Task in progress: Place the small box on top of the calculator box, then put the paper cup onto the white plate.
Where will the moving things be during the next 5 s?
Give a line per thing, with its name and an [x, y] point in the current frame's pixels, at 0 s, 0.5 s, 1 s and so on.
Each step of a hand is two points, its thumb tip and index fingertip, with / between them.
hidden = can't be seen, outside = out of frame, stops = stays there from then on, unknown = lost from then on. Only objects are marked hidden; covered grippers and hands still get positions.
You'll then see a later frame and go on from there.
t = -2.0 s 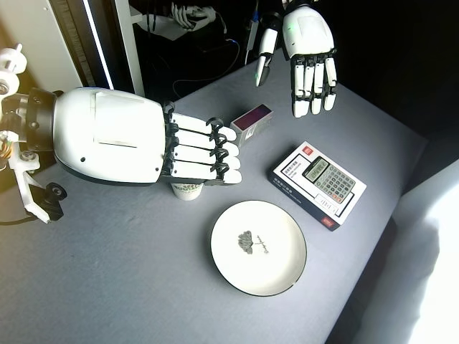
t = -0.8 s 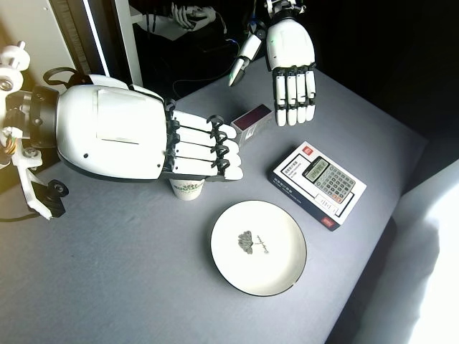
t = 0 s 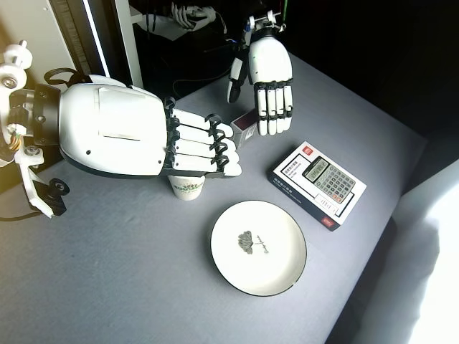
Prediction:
small white box with purple side: [252, 125] [252, 125] [248, 122] [248, 120] [258, 125] [278, 137] [296, 151] [304, 164] [310, 165] [309, 167] [308, 168]
left robot hand: [169, 110]/[232, 132] [169, 110]/[232, 131] [169, 110]/[232, 131] [168, 109]/[230, 129] [167, 107]/[225, 124] [167, 106]/[224, 122] [168, 104]/[225, 119] [168, 103]/[224, 118] [168, 101]/[221, 115] [176, 95]/[226, 107] [180, 91]/[232, 101]
right robot hand: [229, 102]/[263, 135] [229, 109]/[258, 142] [241, 110]/[253, 141] [247, 110]/[254, 134] [257, 114]/[265, 137] [279, 124]/[288, 149] [298, 136]/[307, 162] [308, 148]/[316, 177] [311, 150]/[322, 180] [301, 154]/[326, 189] [290, 151]/[331, 192]

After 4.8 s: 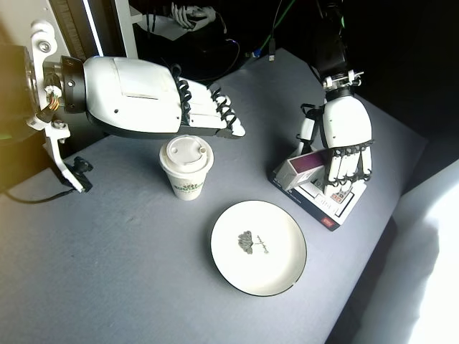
left robot hand: [181, 92]/[229, 102] [180, 91]/[236, 100] [179, 92]/[241, 100] [179, 103]/[237, 111] [179, 115]/[233, 122] [178, 125]/[227, 130] [176, 135]/[227, 139] [175, 141]/[230, 143] [172, 143]/[228, 143] [167, 145]/[213, 144] [175, 141]/[215, 141]
right robot hand: [295, 156]/[328, 195] [283, 145]/[336, 187] [270, 132]/[336, 177] [250, 109]/[303, 154] [230, 85]/[271, 131] [216, 71]/[249, 117] [214, 70]/[245, 117] [214, 71]/[244, 116] [217, 72]/[247, 118] [220, 74]/[249, 119] [221, 75]/[250, 120]

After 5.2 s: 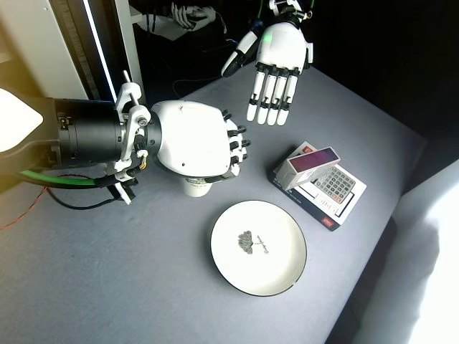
white lidded paper cup: [196, 161] hidden hidden hidden [269, 223] stops
left robot hand: [181, 138]/[223, 139] [208, 162]/[254, 163] [235, 186]/[285, 187] [255, 206]/[308, 207] [248, 209]/[303, 212] [243, 210]/[301, 214] [240, 208]/[310, 216] [238, 199]/[320, 219] [234, 189]/[326, 222] [215, 177]/[318, 215] [176, 156]/[284, 186]
right robot hand: [222, 76]/[250, 120] [224, 77]/[251, 121] [226, 78]/[251, 121] [228, 79]/[252, 121] [229, 80]/[252, 122] stops

